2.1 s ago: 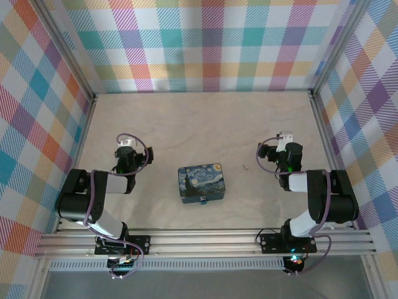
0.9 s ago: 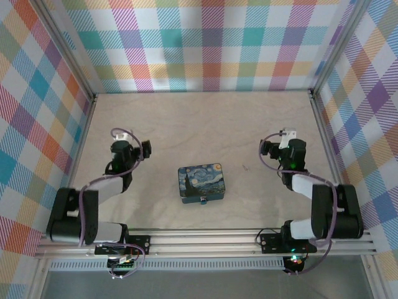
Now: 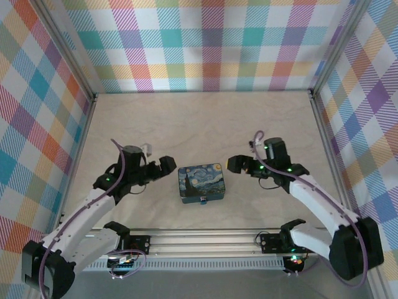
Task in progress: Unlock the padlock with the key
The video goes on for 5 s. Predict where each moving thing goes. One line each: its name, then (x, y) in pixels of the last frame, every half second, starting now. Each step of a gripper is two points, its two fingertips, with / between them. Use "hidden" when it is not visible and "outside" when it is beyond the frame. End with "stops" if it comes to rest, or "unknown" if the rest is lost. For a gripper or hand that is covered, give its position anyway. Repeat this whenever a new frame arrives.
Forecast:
blue Starry Night tin box: (201, 183) (202, 182) (203, 179) (205, 170) (206, 160) (207, 154) stops
small blue padlock: (203, 202) (204, 201) (204, 198) (203, 187) (202, 176) (201, 170) stops
robot's left gripper: (158, 172)/(175, 164) (177, 188)/(193, 180) (183, 183)/(198, 176) (186, 165)/(202, 159) (187, 149)/(203, 142) (178, 138)/(196, 132) (166, 153)/(184, 147) (163, 155)/(182, 149) stops
robot's right gripper: (227, 164)/(242, 167) (207, 179)/(223, 181) (208, 178)/(223, 180) (210, 165)/(225, 169) (211, 155)/(227, 160) (238, 158)/(255, 161) (244, 165)/(254, 165) (245, 168)/(252, 168) (245, 168)/(250, 169) (247, 169)/(249, 169) (246, 169)/(246, 169)

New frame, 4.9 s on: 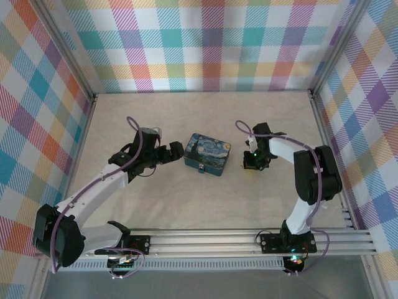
small silver key: (244, 168) (236, 159) (221, 158) (215, 157) (215, 155) (215, 154) (215, 153) (214, 153) (214, 153) (216, 155) (216, 159)
robot's left gripper: (161, 156)/(180, 150) (172, 152)/(188, 145) (200, 150)/(211, 147) (209, 152)/(216, 150) (215, 151)/(216, 150) (213, 148)/(213, 148) (212, 143)/(212, 143) (213, 145)/(214, 145) (214, 145)/(215, 145) (205, 141)/(215, 144) (179, 152)/(196, 153)
robot's right gripper: (246, 168)/(246, 168) (238, 161)/(238, 161) (218, 160)/(218, 160) (216, 159)/(216, 159) (216, 157)/(216, 157) (216, 157)/(220, 157) (218, 155)/(221, 153) (214, 155)/(216, 153) (214, 155)/(214, 154) (216, 156)/(216, 156) (218, 159)/(219, 159)

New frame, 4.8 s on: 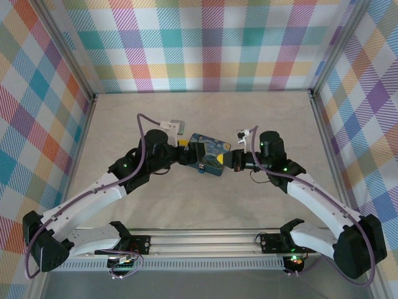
small silver key: (216, 158) (216, 162) (211, 155) stops
robot's left gripper: (187, 142)/(204, 145) (169, 173)/(187, 172) (173, 176)/(190, 175) (180, 174)/(199, 174) (190, 175)/(203, 175) (194, 171)/(206, 172) (200, 170)/(207, 171) (201, 171)/(208, 171) stops

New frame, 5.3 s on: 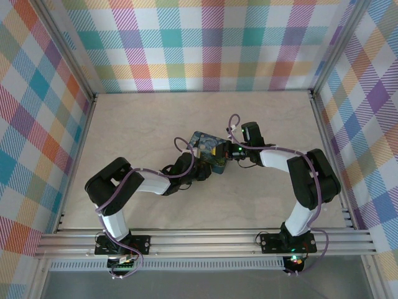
small silver key: (210, 152) (211, 151) (215, 152) (224, 165) (222, 179) (220, 177) (218, 175) (218, 174) (217, 174) stops
robot's right gripper: (213, 153)/(213, 153) (213, 153)/(213, 153) (217, 153)/(217, 153) (226, 167)/(226, 167) (223, 179)/(223, 179) (222, 178)/(222, 178) (219, 176)/(219, 176) (219, 175)/(219, 175) (218, 174)/(218, 174) stops

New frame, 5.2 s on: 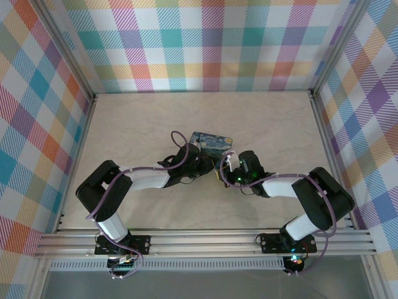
robot's left gripper: (210, 167)/(213, 166) (210, 167)/(212, 166) (210, 167)/(212, 166) (210, 166)/(212, 165) (210, 166)/(212, 165) (211, 166)/(213, 165) (211, 165)/(213, 164) (211, 167)/(213, 166) (209, 170)/(214, 168) (204, 173)/(212, 168) (208, 170)/(214, 164)

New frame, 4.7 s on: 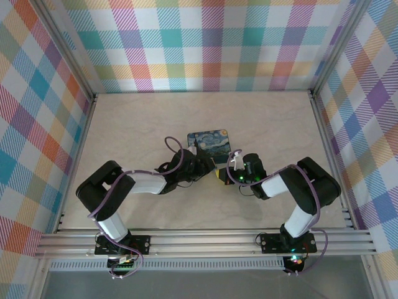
robot's left gripper: (206, 170)/(214, 165) (208, 171)/(214, 165) (210, 168)/(215, 163) (212, 167)/(216, 161) (212, 166)/(216, 161) (212, 164)/(214, 163) stops
robot's right gripper: (217, 172)/(217, 172) (216, 173)/(216, 173) (215, 173)/(215, 173) (214, 172)/(214, 172) (214, 172)/(214, 172) (215, 170)/(215, 170) (217, 169)/(221, 171) (224, 164)/(235, 164) (223, 164)/(237, 154) (220, 180)/(230, 163) (218, 179)/(223, 166)

